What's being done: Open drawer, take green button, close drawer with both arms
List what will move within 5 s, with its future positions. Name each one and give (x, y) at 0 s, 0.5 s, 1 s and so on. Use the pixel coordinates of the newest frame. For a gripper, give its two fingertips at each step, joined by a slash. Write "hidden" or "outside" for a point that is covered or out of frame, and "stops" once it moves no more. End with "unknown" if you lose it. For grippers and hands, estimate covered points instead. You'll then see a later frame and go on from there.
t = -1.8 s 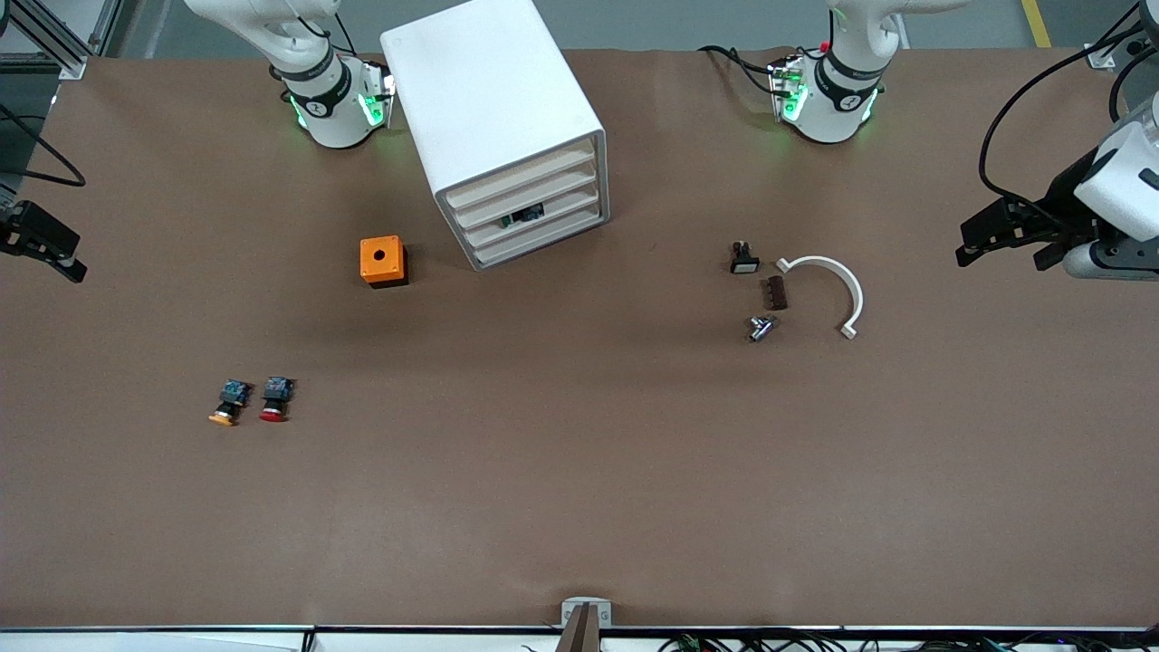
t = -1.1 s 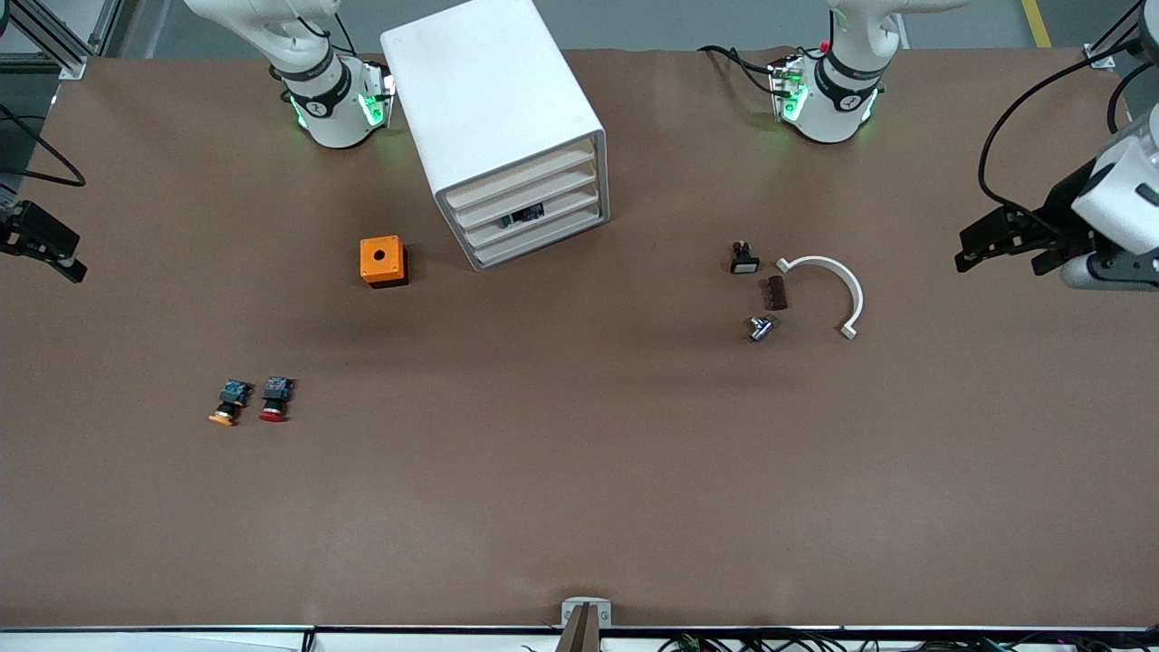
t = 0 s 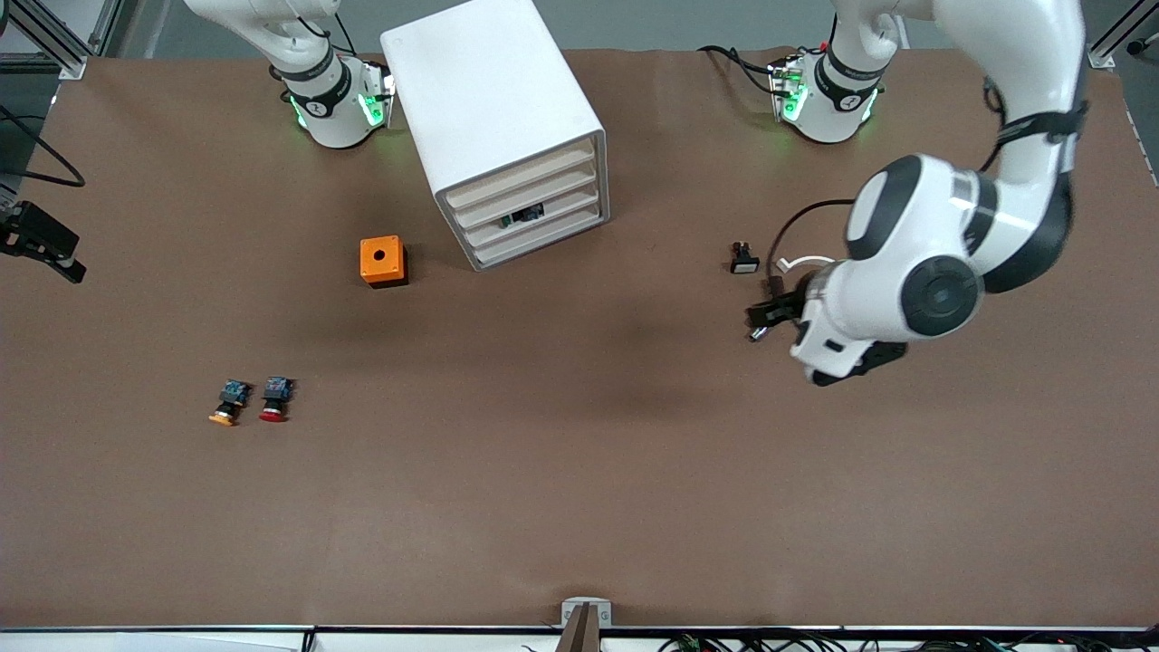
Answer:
white drawer: (518, 192) (518, 192) (518, 192) (518, 192) (518, 192) (518, 192) (518, 192) (518, 192) (523, 202) (533, 230) (538, 244)
green push button: (523, 214) (523, 214) (523, 214) (523, 214) (523, 214) (523, 214) (523, 214) (523, 214) (529, 224) (539, 251) (543, 266)
robot's left gripper: (759, 309)/(814, 289) (663, 321)/(696, 280) (620, 302)/(633, 257) (586, 274)/(587, 236) (577, 227)/(578, 206) (580, 212)/(580, 195) (577, 196)/(577, 185) (576, 192)/(576, 188) (582, 202)/(581, 199) (592, 241)/(592, 237) (597, 255)/(597, 249)

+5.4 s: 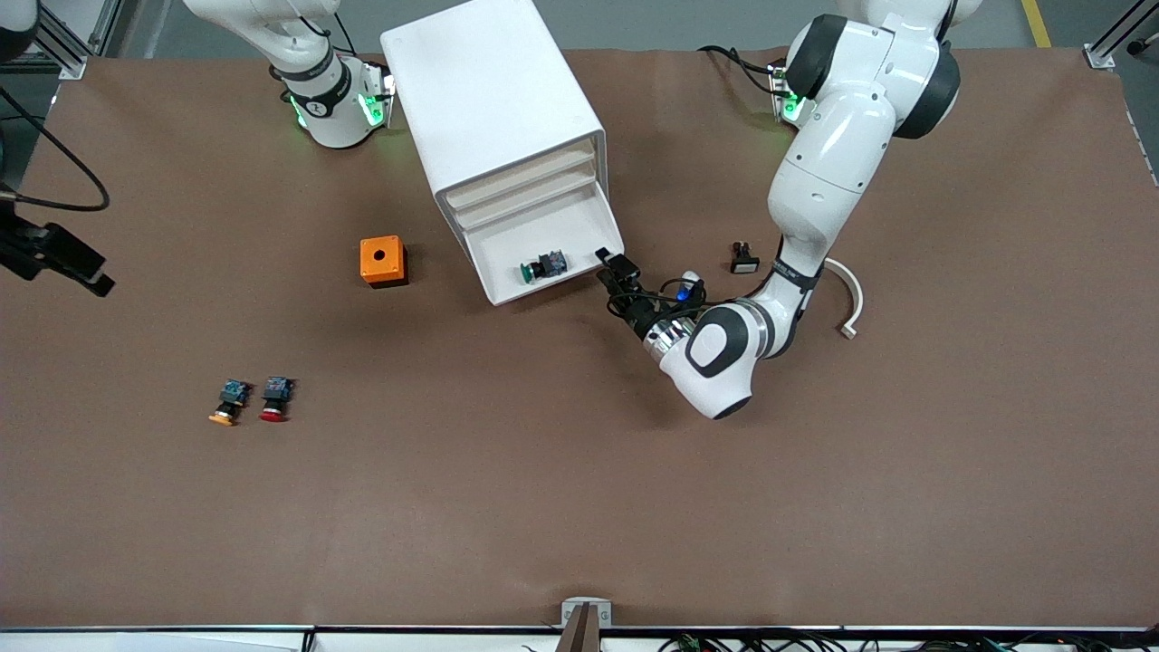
green push button: (543, 266) (543, 266) (543, 266) (543, 266) (543, 266) (543, 266) (543, 266) (543, 266) (540, 271) (513, 293) (413, 349)
robot's left gripper: (599, 268)/(598, 250) (608, 287)/(614, 254) (620, 288)/(649, 251) (627, 327)/(663, 295) (618, 366)/(655, 334) (609, 382)/(650, 354) (592, 378)/(637, 356) (583, 376)/(629, 357) (578, 373)/(624, 354) (575, 369)/(620, 351) (548, 339)/(594, 324)
robot's right gripper: (40, 275)/(107, 290) (179, 310)/(237, 331) (260, 304)/(315, 332) (371, 274)/(416, 310) (451, 263)/(485, 303) (502, 253)/(532, 290) (525, 248)/(552, 282) (534, 256)/(549, 275) (538, 260)/(550, 276) (510, 284)/(526, 298) (409, 344)/(429, 355)

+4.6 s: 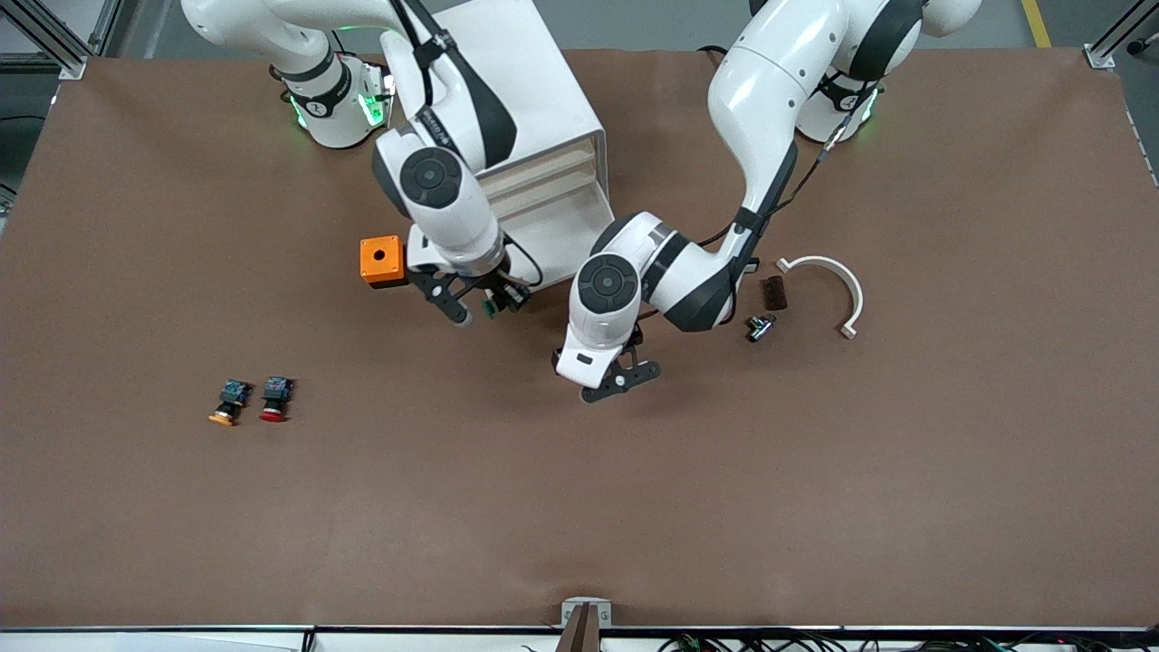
white drawer: (538, 244) (538, 244) (536, 240) (529, 220) (521, 200) stops
green push button: (503, 301) (397, 358) (310, 399) (299, 414) (311, 417) (322, 418) stops
robot's left gripper: (572, 367)/(618, 349) (545, 334)/(591, 320) (528, 300)/(573, 290) (513, 277)/(558, 269) (506, 256)/(550, 249) (504, 246)/(548, 237) (500, 241)/(544, 231) (498, 262)/(544, 249) (561, 340)/(605, 316) (650, 396)/(691, 364) (767, 367)/(818, 345)
robot's right gripper: (498, 291)/(514, 305) (390, 352)/(410, 363) (298, 391)/(321, 396) (285, 410)/(308, 410) (299, 417)/(321, 415) (307, 422)/(334, 418) (274, 442)/(324, 436) (199, 423)/(258, 417) (120, 360)/(187, 355) (63, 290)/(140, 290) (52, 283)/(136, 282)

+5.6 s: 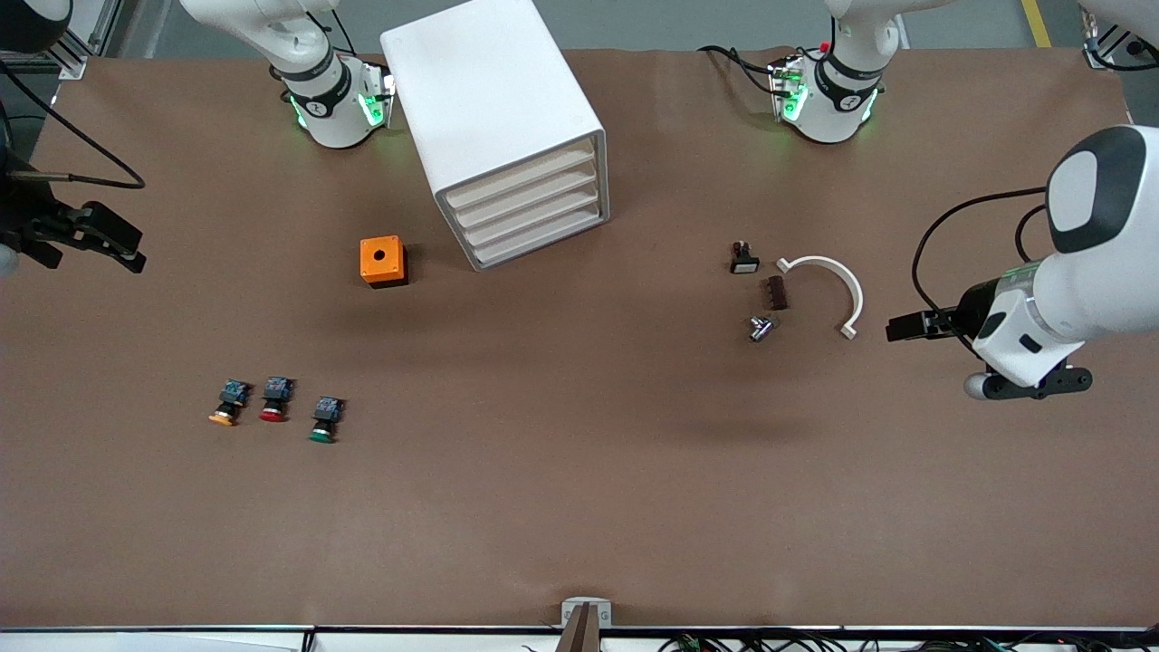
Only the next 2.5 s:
robot's left gripper: (890, 334)/(950, 328) (889, 299)/(949, 297) (908, 300)/(969, 297) (940, 283)/(1007, 280) (972, 259)/(1045, 256) (976, 258)/(1051, 255)

